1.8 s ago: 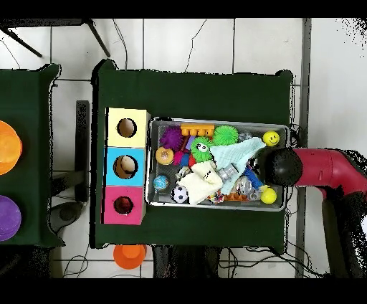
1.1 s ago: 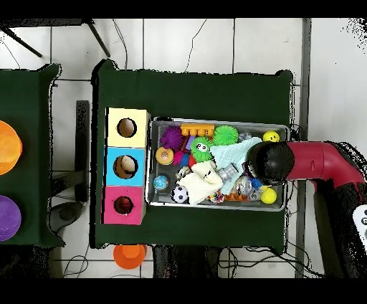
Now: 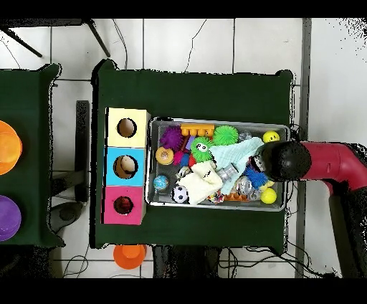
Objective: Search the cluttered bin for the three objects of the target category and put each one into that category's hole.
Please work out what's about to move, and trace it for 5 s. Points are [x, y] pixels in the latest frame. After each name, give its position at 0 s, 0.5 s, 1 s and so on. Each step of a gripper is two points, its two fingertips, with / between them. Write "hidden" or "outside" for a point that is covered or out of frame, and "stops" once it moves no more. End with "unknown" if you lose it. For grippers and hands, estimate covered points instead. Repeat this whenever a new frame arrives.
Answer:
blue spiky ball: [256, 176] [256, 176] [256, 176] [256, 176] [256, 176] [256, 176] hidden hidden hidden [256, 178] [262, 182]
gripper: [257, 160]/[267, 154] [258, 160]/[268, 153] [253, 164]/[262, 157] [251, 164]/[260, 157] [251, 166]/[259, 159] [247, 170]/[254, 162] [252, 178]/[259, 169] [259, 181]/[265, 172] [267, 180]/[267, 180] [272, 187]/[272, 187] [269, 186]/[269, 186]

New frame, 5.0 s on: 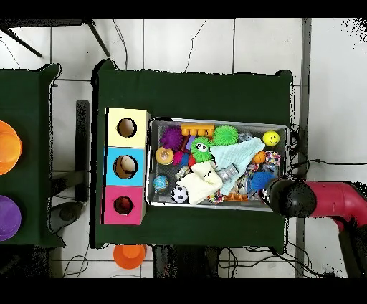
blue spiky ball: [262, 182] [264, 181] [244, 168] [229, 162] [213, 154] stops
gripper: [272, 187]/[272, 187] [270, 183]/[270, 183] [250, 169]/[250, 169] [235, 163]/[235, 163] [220, 165]/[230, 157] [219, 165]/[230, 157] [224, 168]/[234, 160] [241, 173]/[251, 166] [251, 172]/[261, 166] [252, 171]/[262, 164] [254, 170]/[263, 163]

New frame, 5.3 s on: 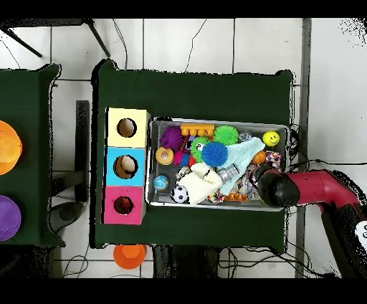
gripper: [255, 172]/[264, 165] [257, 177]/[265, 170] [258, 186]/[265, 178] [263, 185]/[270, 178] [263, 185]/[269, 179] [265, 182]/[265, 182] [266, 182]/[266, 182] [283, 189]/[283, 189] [296, 196]/[296, 196] [290, 191]/[290, 191] [276, 191]/[276, 191]

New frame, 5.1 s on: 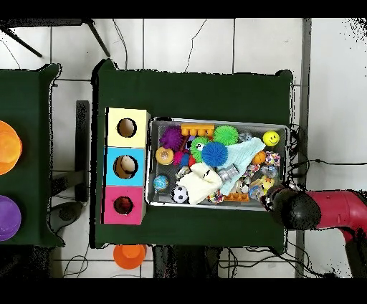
gripper: [274, 191]/[274, 191] [269, 187]/[269, 187] [267, 184]/[267, 184] [262, 184]/[268, 179] [263, 184]/[270, 177] [262, 184]/[270, 177] [264, 182]/[271, 174] [271, 185]/[278, 178] [270, 184]/[276, 178] [271, 182]/[272, 181] [274, 183]/[275, 182]

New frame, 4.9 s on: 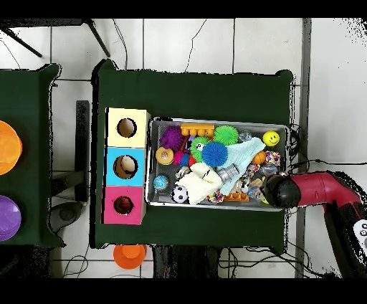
small yellow toy animal: hidden [280, 188] [288, 191] [264, 188] [230, 187] [195, 184] [170, 178] [152, 173] [135, 181] [127, 193] [127, 198]
gripper: [272, 182]/[273, 181] [287, 190]/[288, 190] [295, 193]/[296, 192] [271, 188]/[272, 188] [238, 188]/[239, 187] [204, 188]/[205, 187] [178, 179]/[179, 178] [156, 173]/[157, 172] [139, 183]/[140, 182] [133, 195]/[134, 194] [133, 201]/[134, 200]

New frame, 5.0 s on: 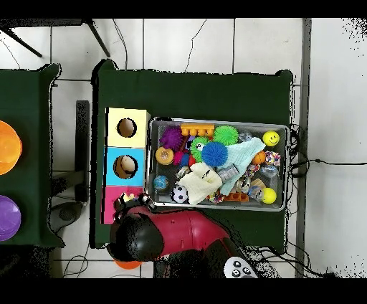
small yellow toy animal: [127, 198] [126, 199] [124, 197] [123, 202] [121, 208] [120, 211] stops
gripper: [133, 200]/[134, 199] [131, 200]/[132, 199] [129, 198]/[130, 197] [129, 203]/[130, 202] [126, 212]/[127, 211] [124, 214]/[125, 213] [127, 210]/[128, 210] [128, 210]/[129, 209] [128, 211]/[129, 209] [123, 216]/[133, 208] [123, 216]/[133, 208]

